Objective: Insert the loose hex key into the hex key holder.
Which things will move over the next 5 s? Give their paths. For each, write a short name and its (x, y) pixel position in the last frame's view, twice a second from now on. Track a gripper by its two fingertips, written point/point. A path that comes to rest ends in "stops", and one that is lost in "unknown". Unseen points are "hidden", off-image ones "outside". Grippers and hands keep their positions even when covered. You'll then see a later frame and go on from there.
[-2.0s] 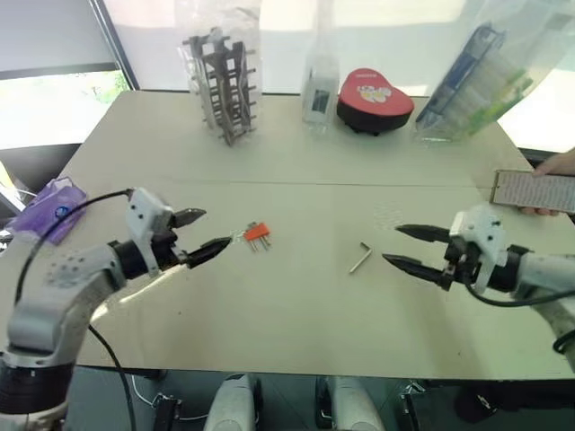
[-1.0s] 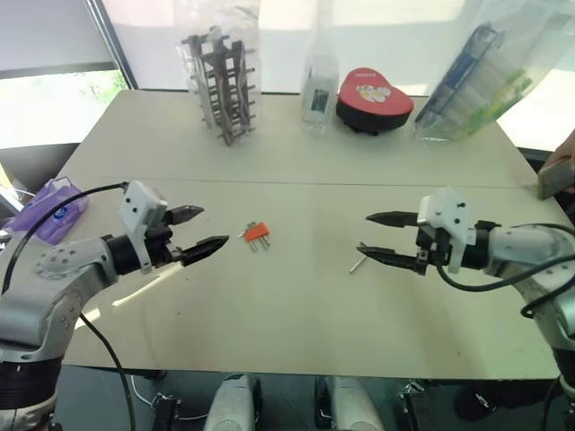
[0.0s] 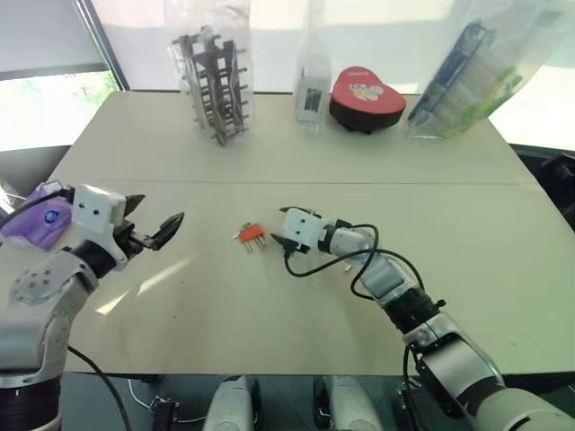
orange hex key holder with keys: (251, 235) (248, 236) (246, 236) (245, 236) (242, 238) (240, 239) (238, 239) (238, 239) (243, 230) (254, 209) (265, 188)
left gripper: (146, 196)/(184, 213) (137, 194)/(178, 212) (136, 195)/(177, 212) (142, 193)/(182, 210) (141, 193)/(182, 211) (140, 194)/(182, 211) (139, 192)/(181, 208) (139, 191)/(181, 207) (161, 186)/(199, 204) (208, 178)/(235, 198) (255, 170)/(272, 192)
right gripper: (279, 209)/(270, 234) (261, 220)/(255, 245) (261, 207)/(254, 234) (269, 207)/(261, 233) (260, 216)/(251, 242) (251, 225)/(242, 251) (247, 229)/(239, 253) (245, 231)/(240, 249) (250, 222)/(247, 238) (262, 197)/(263, 215) (273, 172)/(278, 193)

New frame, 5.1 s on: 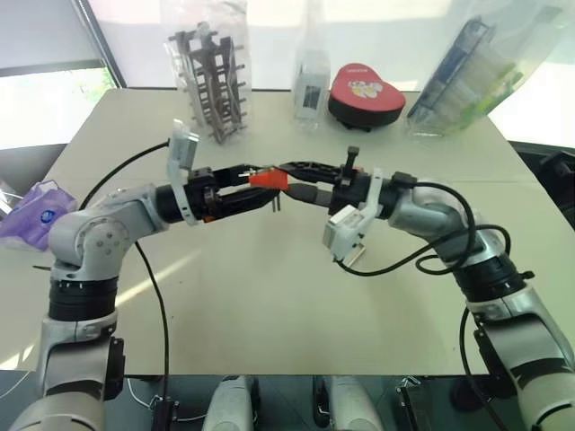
orange hex key holder with keys: (268, 184) (272, 186) (278, 190) (277, 191) (277, 191) (276, 190) (276, 187) (280, 183) (285, 179) stops
silver hex key: (358, 256) (358, 256) (358, 256) (360, 256) (359, 256) (355, 249) (345, 220) (333, 175) (320, 130) (308, 131) (302, 138)
left gripper: (264, 168)/(279, 190) (273, 172)/(283, 188) (281, 178)/(288, 188) (280, 179)/(285, 188) (280, 180)/(285, 189) (279, 180)/(284, 188) (279, 177)/(285, 185) (284, 173)/(290, 181) (288, 169)/(295, 177) stops
right gripper: (276, 167)/(281, 189) (284, 160)/(285, 193) (294, 151)/(290, 198) (349, 193)/(332, 231) (358, 233)/(344, 258) (349, 238)/(345, 251) (341, 214)/(340, 218) (335, 162)/(332, 165) (328, 110)/(324, 113) (315, 110)/(310, 113) (308, 116)/(302, 120)

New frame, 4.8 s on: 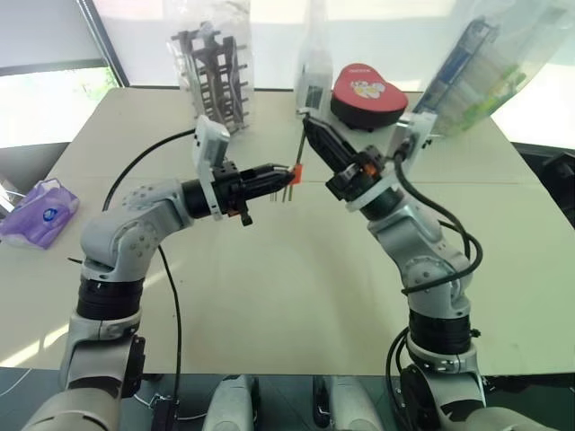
orange hex key holder with keys: (286, 178) (285, 179) (284, 177) (282, 173) (281, 159) (280, 155) (288, 158) (335, 206) (346, 240) (334, 245) (323, 242)
silver hex key: (302, 136) (301, 140) (301, 147) (301, 146) (300, 134) (288, 150) (297, 160) (343, 210) (354, 244) (340, 245) (329, 241)
left gripper: (289, 167)/(296, 175) (288, 167)/(295, 175) (289, 166)/(295, 173) (289, 160)/(295, 166) (289, 144)/(292, 147) (286, 140)/(288, 144) (296, 139)/(298, 143) (341, 189)/(343, 192) (349, 224)/(353, 228) (342, 230)/(346, 233) (327, 232)/(340, 243)
right gripper: (308, 115)/(303, 119) (307, 119)/(302, 123) (307, 126)/(302, 130) (309, 126)/(304, 130) (310, 115)/(305, 119) (311, 114)/(292, 122) (351, 141)/(328, 150) (401, 172)/(374, 178) (421, 190)/(392, 193) (420, 187)/(390, 191) (416, 181)/(387, 186)

